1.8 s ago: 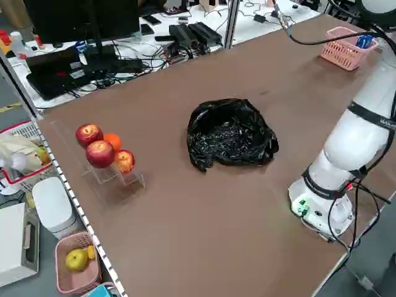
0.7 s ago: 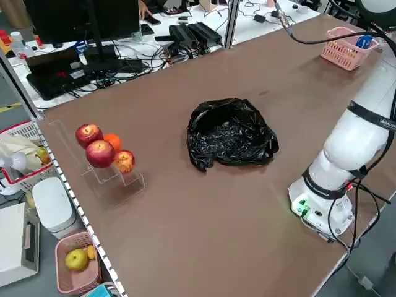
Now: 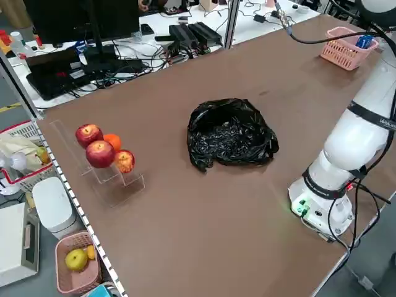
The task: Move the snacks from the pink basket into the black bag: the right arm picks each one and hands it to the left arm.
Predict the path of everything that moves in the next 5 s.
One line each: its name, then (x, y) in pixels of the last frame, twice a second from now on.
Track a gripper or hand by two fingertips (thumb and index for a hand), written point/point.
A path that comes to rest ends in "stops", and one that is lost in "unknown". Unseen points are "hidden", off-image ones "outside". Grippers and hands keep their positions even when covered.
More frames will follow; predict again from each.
right gripper: (359, 32)/(372, 35) (359, 34)/(372, 37) (359, 36)/(372, 39) (359, 38)/(372, 41) (359, 39)/(372, 43) (358, 41)/(371, 44) (358, 42)/(370, 45) stops

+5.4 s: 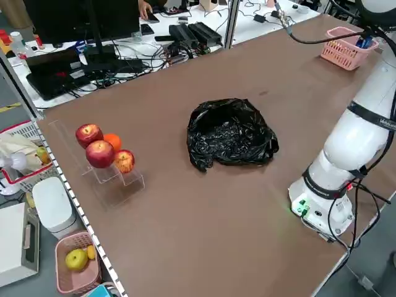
blue cookie box: (362, 46) (362, 46) (362, 46) (363, 44) (364, 43) (365, 33) hidden hidden hidden hidden (311, 9)
right gripper: (358, 44)/(368, 48) (359, 44)/(368, 48) (359, 44)/(368, 48) (360, 42)/(368, 46) (361, 41)/(369, 44) (361, 32)/(370, 35) (359, 20)/(367, 23) (354, 7)/(363, 10) (346, 1)/(354, 4) (332, 2)/(338, 7) (318, 4)/(322, 11)
left gripper: outside outside outside outside outside (218, 16)/(235, 7) (228, 15)/(244, 5) (244, 14)/(261, 2) (260, 12)/(277, 0) (275, 11)/(291, 1) (290, 10)/(304, 2)
human hand: (152, 12)/(147, 19) outside outside outside (163, 7)/(158, 12) stops

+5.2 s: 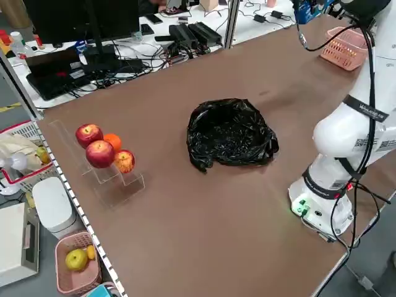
blue cookie box: (311, 9) (310, 8) (309, 8) (308, 8) (308, 8) (308, 9) (306, 10) (297, 20) (277, 43) (256, 67) (241, 88)
right gripper: (312, 5)/(316, 12) (311, 4)/(314, 12) (309, 4)/(313, 11) (308, 3)/(312, 11) (308, 4)/(312, 12) (309, 5)/(313, 13) (307, 6)/(311, 15) (296, 16)/(301, 26) (275, 40)/(280, 50) (253, 65)/(259, 74) (238, 84)/(244, 93)

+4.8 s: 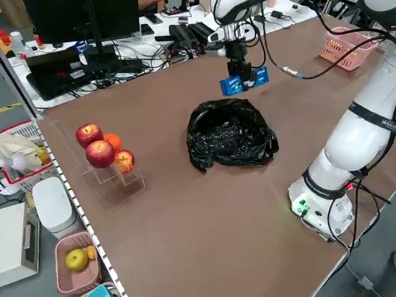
blue cookie box: (244, 81) (238, 99) (232, 117) (227, 131) stops
right gripper: (240, 79)/(246, 88) (234, 91)/(240, 100) (228, 103)/(234, 111) (222, 105)/(228, 113) (216, 69)/(221, 77) (233, 46)/(238, 52) (283, 43)/(290, 45) (334, 40)/(342, 38) (344, 40)/(353, 38) (344, 41)/(354, 40) (344, 43)/(354, 44)

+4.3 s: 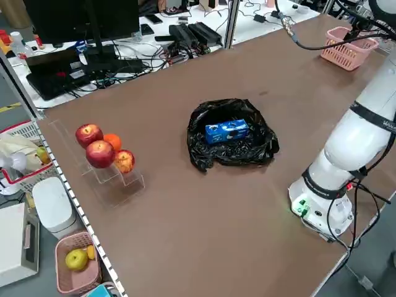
right gripper: (344, 40)/(354, 38) (344, 42)/(354, 43) (344, 45)/(354, 47) (344, 47)/(353, 50) (344, 49)/(353, 51) (345, 50)/(352, 51) (346, 50)/(351, 51) (346, 50)/(350, 51) (347, 46)/(351, 47) (349, 40)/(352, 42) (352, 31)/(355, 33)
left gripper: (212, 7)/(230, 1) (211, 8)/(230, 2) (211, 9)/(230, 3) (213, 10)/(230, 4) (209, 13)/(227, 6) (206, 14)/(226, 8) (207, 13)/(227, 7) (208, 13)/(228, 6) (205, 15)/(225, 8) (202, 19)/(221, 10) (202, 20)/(221, 12)
human hand: (165, 6)/(161, 11) (166, 6)/(161, 11) (168, 6)/(161, 11) (167, 6)/(161, 11) (166, 6)/(161, 11) (165, 6)/(159, 12) (163, 7)/(156, 12) (161, 8)/(153, 13) stops

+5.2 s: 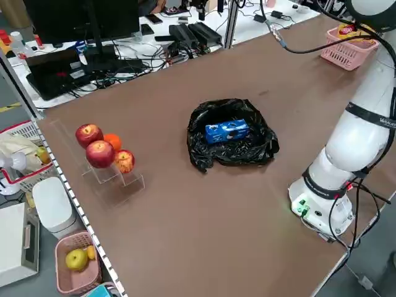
yellow chip bag: (355, 34) (349, 20) (338, 11) (319, 10) (304, 10) (300, 14) (296, 19) (293, 22) (292, 21) (291, 20) (279, 22)
right gripper: (353, 28)/(356, 29) (350, 14)/(353, 16) (340, 6)/(343, 7) (321, 5)/(324, 7) (305, 5)/(307, 7) (302, 11)/(304, 13) (298, 16)/(300, 18) (296, 20)/(297, 22) (295, 19)/(297, 21) (295, 18)/(296, 20) (295, 11)/(303, 20)
left gripper: (202, 20)/(220, 13) (203, 20)/(221, 13) (213, 20)/(230, 12) (237, 18)/(254, 9) (257, 16)/(274, 6) (266, 12)/(281, 4) (275, 8)/(287, 3) (283, 5)/(292, 2) (285, 7)/(291, 5) (286, 9)/(291, 7) (275, 12)/(279, 11)

